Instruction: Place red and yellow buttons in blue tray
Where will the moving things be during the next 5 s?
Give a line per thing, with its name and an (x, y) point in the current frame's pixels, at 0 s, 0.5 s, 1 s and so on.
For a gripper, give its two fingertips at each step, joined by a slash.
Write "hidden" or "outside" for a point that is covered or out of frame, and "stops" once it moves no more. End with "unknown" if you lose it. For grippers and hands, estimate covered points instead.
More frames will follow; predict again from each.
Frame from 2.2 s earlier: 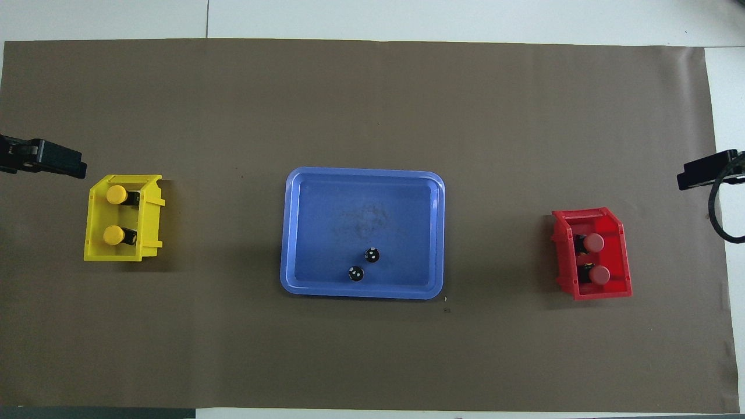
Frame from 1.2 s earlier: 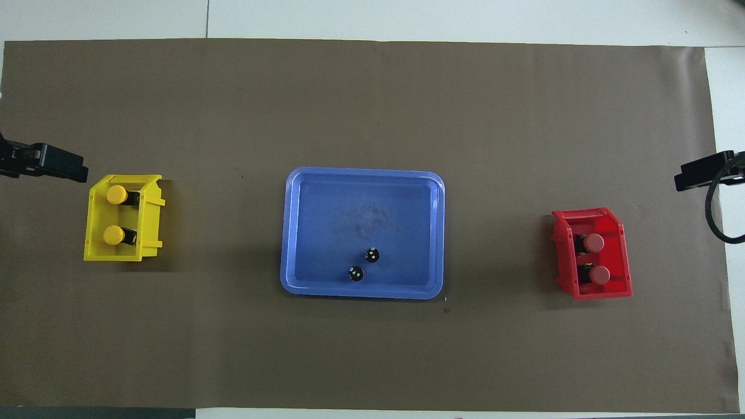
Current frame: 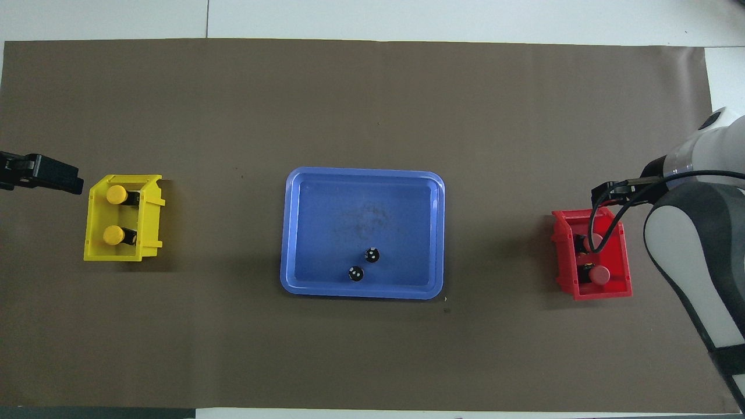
red button: (589, 243) (589, 243) (589, 243) (589, 243) (589, 243) (593, 239) (597, 217) (513, 180) hidden hidden hidden
robot's left gripper: (74, 186)/(10, 183) (84, 195)/(24, 193) (83, 195)/(28, 192) (85, 194)/(30, 191) (87, 194)/(32, 192) (86, 194)/(32, 192) (85, 194)/(30, 191) (85, 194)/(30, 191) (85, 194)/(31, 191) (114, 196)/(66, 195) (123, 192)/(93, 191)
robot's right gripper: (628, 201)/(593, 203) (611, 220)/(582, 221) (605, 231)/(577, 233) (607, 233)/(579, 236) (607, 236)/(580, 239) (601, 235)/(583, 237) (634, 211)/(613, 213) (524, 170)/(500, 170) (395, 195)/(375, 193) (396, 197)/(377, 195) (393, 207)/(372, 206)

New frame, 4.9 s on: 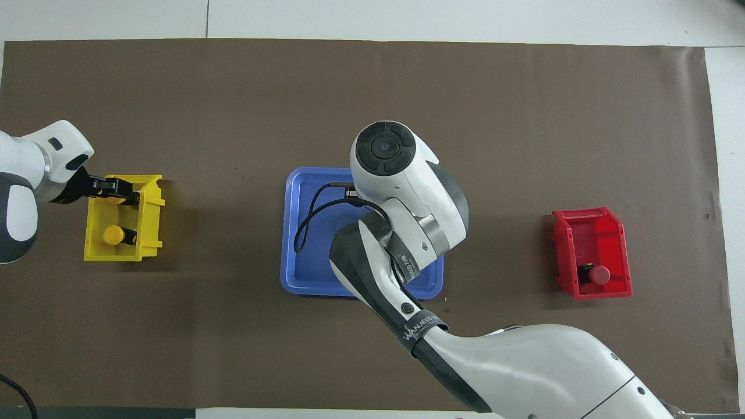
red button: (595, 275) (595, 275) hidden (595, 275) (595, 275) (595, 275) (595, 275) (596, 273) (606, 255) (547, 218) (456, 179)
yellow button: (122, 196) (122, 196) (122, 196) (144, 180) (228, 185) (318, 207) (336, 209) stops
robot's left gripper: (127, 192)/(91, 191) (120, 192)/(95, 192) (126, 191)/(105, 191) (116, 167)/(95, 168) (254, 180)/(231, 184) (326, 199)/(306, 203) (342, 202)/(323, 206) (349, 202)/(322, 207) (300, 187)/(257, 193) (183, 162)/(133, 165) (110, 187)/(68, 187)
robot's right gripper: (392, 207)/(373, 206) (416, 190)/(383, 186) (562, 189)/(526, 188) (615, 241)/(581, 243) (619, 259)/(588, 262) (612, 264)/(584, 268) (610, 269)/(584, 273) (607, 271)/(588, 274) (617, 258)/(598, 261) (604, 198)/(582, 202) (452, 173)/(430, 173)

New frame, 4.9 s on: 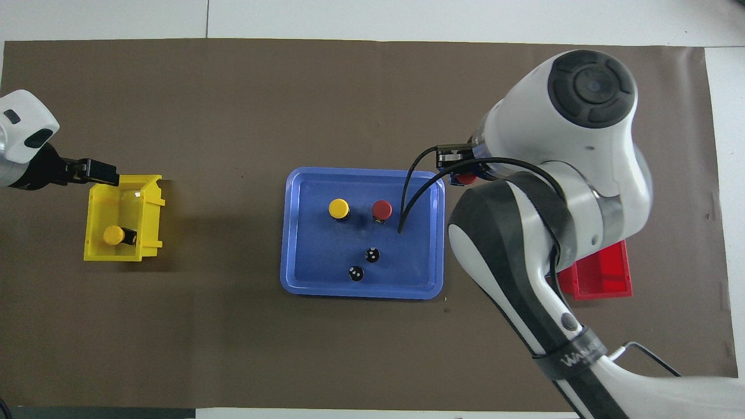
red button: (462, 177) (419, 191) (417, 205) stops
yellow button: (119, 235) (119, 235) (119, 235) (116, 233) (120, 230) (188, 214) (286, 213) (298, 210) stops
robot's left gripper: (111, 181)/(64, 181) (119, 212)/(88, 212) (123, 232)/(94, 232) (124, 230)/(99, 230) (107, 222)/(87, 222) (190, 202)/(166, 205) (291, 202)/(271, 205) (306, 200)/(287, 203) (307, 201)/(289, 204) (313, 203)/(289, 206) (305, 194)/(262, 200)
robot's right gripper: (465, 171)/(443, 171) (429, 184)/(409, 183) (428, 201)/(409, 200) (436, 199)/(400, 198) (527, 156)/(477, 146) (656, 140)/(595, 130) outside/(701, 151) outside/(694, 172) outside/(697, 181) stops

